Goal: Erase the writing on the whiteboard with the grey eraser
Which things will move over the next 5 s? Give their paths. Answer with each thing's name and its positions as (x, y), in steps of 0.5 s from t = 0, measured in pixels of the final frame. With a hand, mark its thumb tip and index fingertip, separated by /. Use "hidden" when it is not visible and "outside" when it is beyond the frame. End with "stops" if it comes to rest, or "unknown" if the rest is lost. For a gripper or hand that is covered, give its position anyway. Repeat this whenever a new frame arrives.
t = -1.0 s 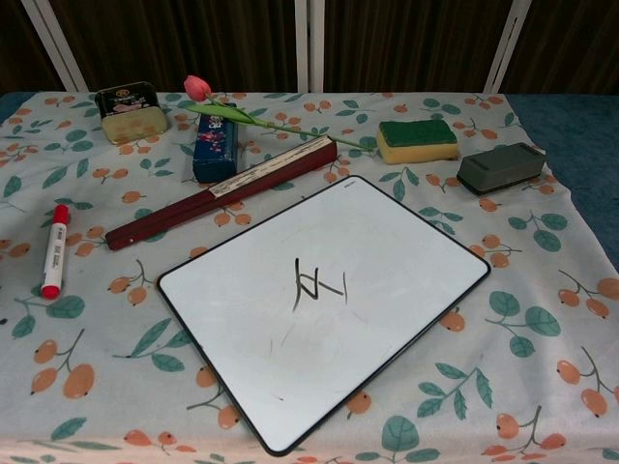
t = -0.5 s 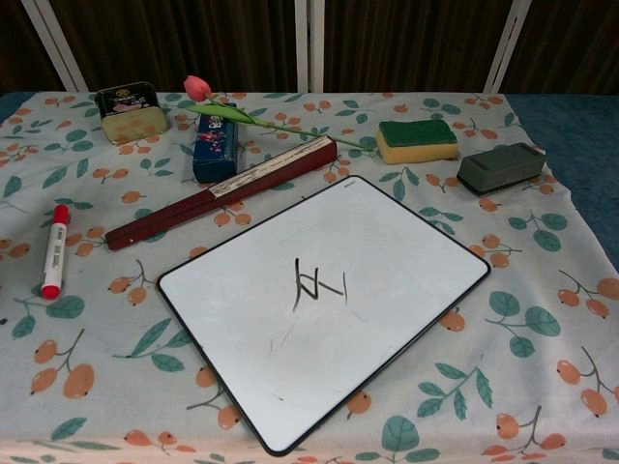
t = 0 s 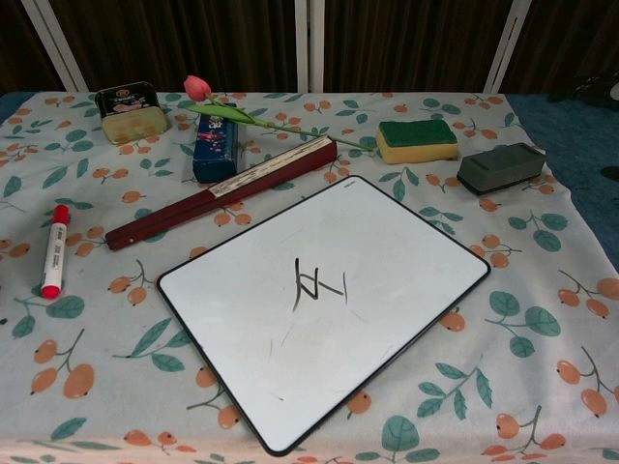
grey eraser: (501, 168) (501, 168) (501, 168) (502, 169) (491, 161) (446, 189) (380, 279) (319, 295) (280, 262) (290, 259) (324, 279)
five-fingered robot hand: (603, 172)/(549, 98) (539, 171)/(492, 109) (519, 177)/(479, 128) (516, 180)/(485, 150) (504, 172)/(476, 146) (464, 199)/(428, 172) (404, 286)/(355, 262) (344, 298)/(293, 276) (302, 270)/(257, 242) (311, 266)/(267, 240) (346, 285)/(297, 262)

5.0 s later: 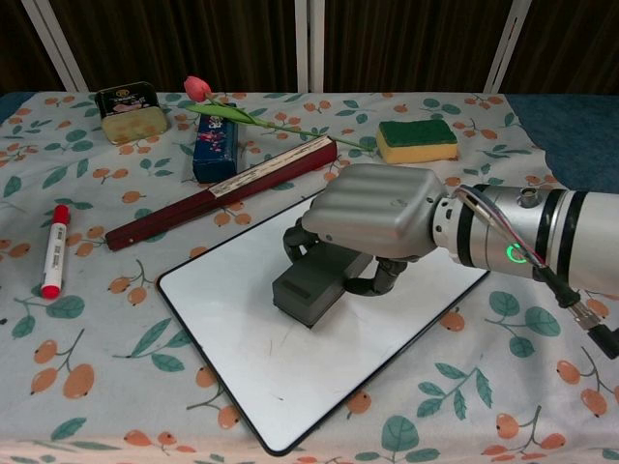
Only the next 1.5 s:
grey eraser: (324, 279) (413, 298) (506, 147) (540, 161)
five-fingered robot hand: (346, 285)/(297, 262) (438, 307)/(382, 282) (525, 163)/(481, 130) (553, 177)/(519, 146)

